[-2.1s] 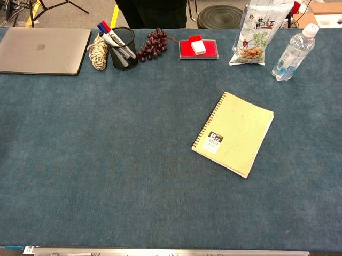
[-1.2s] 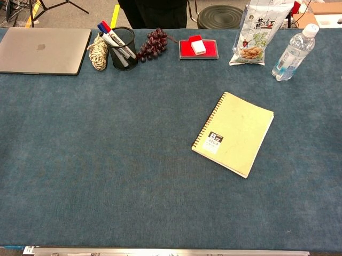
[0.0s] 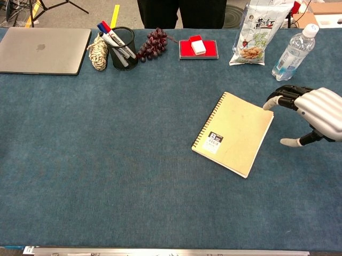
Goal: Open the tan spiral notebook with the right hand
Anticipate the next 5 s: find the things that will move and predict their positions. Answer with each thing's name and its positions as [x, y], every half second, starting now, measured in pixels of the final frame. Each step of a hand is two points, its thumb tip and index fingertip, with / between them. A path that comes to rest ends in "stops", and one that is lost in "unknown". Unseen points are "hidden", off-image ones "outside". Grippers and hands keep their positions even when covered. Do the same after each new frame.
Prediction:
tan spiral notebook: [234, 134] [234, 134] [234, 134] [234, 134] [234, 134] [234, 134] [227, 130] [222, 125] [218, 120] [215, 115] [212, 112]
right robot hand: [281, 141]/[264, 108] [275, 144]/[255, 107] [272, 148]/[251, 113] [268, 149]/[248, 114] [262, 149]/[242, 115] [260, 148]/[241, 114] [253, 140]/[236, 104] [249, 131]/[233, 92] [242, 118]/[228, 80] [232, 103]/[221, 66] [217, 88]/[207, 49]
human hand: outside outside outside outside outside outside outside outside outside [219, 18]/[219, 24] [171, 18]/[172, 26]

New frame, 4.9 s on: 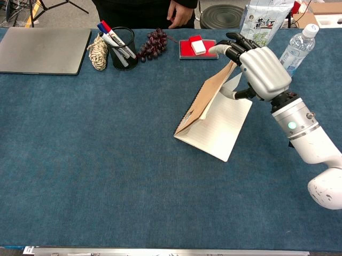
tan spiral notebook: [213, 113] [208, 108] [196, 101] [189, 106] [189, 108] [189, 108] [189, 108] [190, 105] stops
right robot hand: [220, 90]/[209, 51] [203, 75]/[193, 35] [179, 67]/[168, 27] [164, 71]/[150, 36] [163, 83]/[148, 51] [162, 82]/[148, 51] [162, 82]/[148, 50] [176, 68]/[162, 34] [188, 58]/[176, 21] [191, 54]/[181, 16] [187, 58]/[178, 21]
human hand: [168, 19]/[169, 28] [186, 11]/[189, 17] [200, 5]/[201, 11] [223, 12]/[224, 18] [208, 16]/[210, 24] [211, 14]/[213, 21] [212, 13]/[213, 21] [212, 13]/[214, 20] [214, 11]/[218, 18] stops

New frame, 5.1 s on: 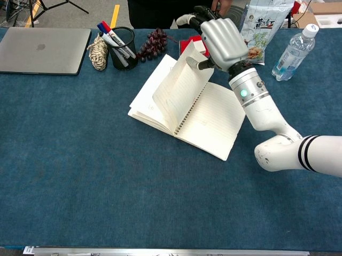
right robot hand: [186, 59]/[177, 22] [192, 60]/[183, 16] [196, 48]/[186, 11] [200, 36]/[186, 14] [198, 63]/[188, 26] [204, 85]/[192, 46] [212, 107]/[196, 71] [214, 110]/[198, 74] [239, 95]/[225, 55] [319, 96]/[313, 47] outside
human hand: [213, 10]/[219, 16] [215, 7]/[219, 15] [216, 6]/[220, 14] [218, 7]/[221, 14] [204, 14]/[208, 20] [205, 15]/[208, 22] [216, 14]/[217, 21] [214, 15]/[216, 23] [210, 12]/[212, 20] [213, 12]/[215, 20] [211, 15]/[212, 22]

